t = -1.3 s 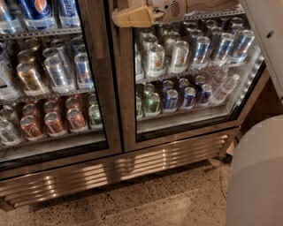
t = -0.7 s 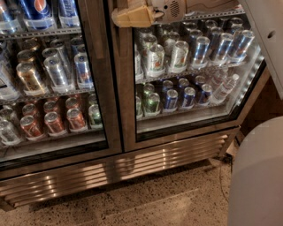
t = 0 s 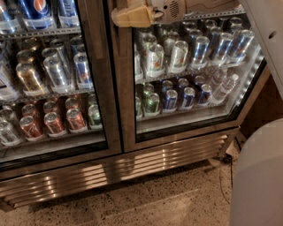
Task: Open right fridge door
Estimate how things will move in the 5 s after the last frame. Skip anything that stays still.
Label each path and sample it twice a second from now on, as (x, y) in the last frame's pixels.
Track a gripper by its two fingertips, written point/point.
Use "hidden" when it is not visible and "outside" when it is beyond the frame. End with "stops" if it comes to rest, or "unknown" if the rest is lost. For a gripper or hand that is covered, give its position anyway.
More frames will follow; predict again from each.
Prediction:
yellow robot gripper: (114, 15)/(115, 21) (114, 15)/(115, 21) (114, 15)/(115, 21) (115, 14)/(117, 20) (124, 21)/(126, 26) (138, 28)/(140, 33) (155, 28)/(158, 34) stops

